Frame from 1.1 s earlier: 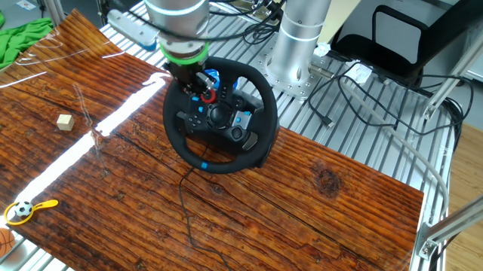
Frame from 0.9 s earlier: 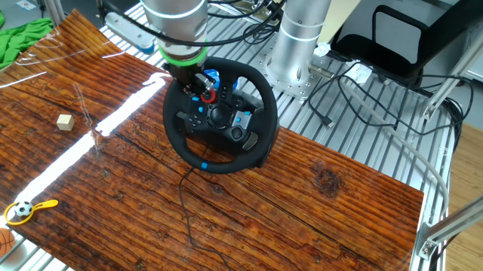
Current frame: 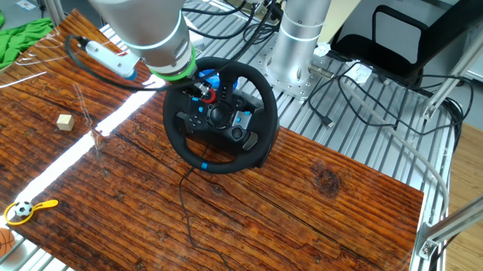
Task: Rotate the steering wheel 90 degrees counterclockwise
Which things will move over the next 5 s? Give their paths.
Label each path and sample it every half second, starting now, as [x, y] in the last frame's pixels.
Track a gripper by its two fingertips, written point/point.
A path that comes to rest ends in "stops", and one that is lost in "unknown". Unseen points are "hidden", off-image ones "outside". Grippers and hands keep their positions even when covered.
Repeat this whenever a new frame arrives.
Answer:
gripper: [193, 91]/[193, 91] [193, 91]/[193, 91] [192, 91]/[192, 91] [192, 91]/[192, 91] [189, 91]/[189, 91] [187, 92]/[187, 92] [186, 97]/[186, 97] [186, 100]/[186, 100] [187, 104]/[187, 104] [188, 108]/[188, 108] [189, 113]/[189, 113]

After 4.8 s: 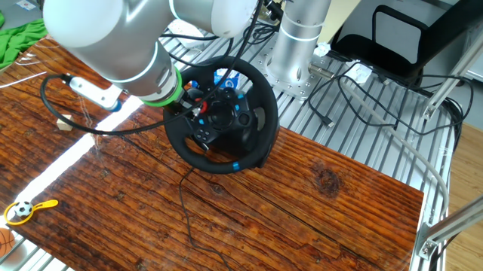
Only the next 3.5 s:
gripper: [188, 112]/[188, 112] [189, 116]/[189, 116] [191, 118]/[191, 118] [191, 119]/[191, 119] [188, 116]/[188, 116] [185, 103]/[185, 103] [184, 89]/[184, 89] [186, 79]/[186, 79]

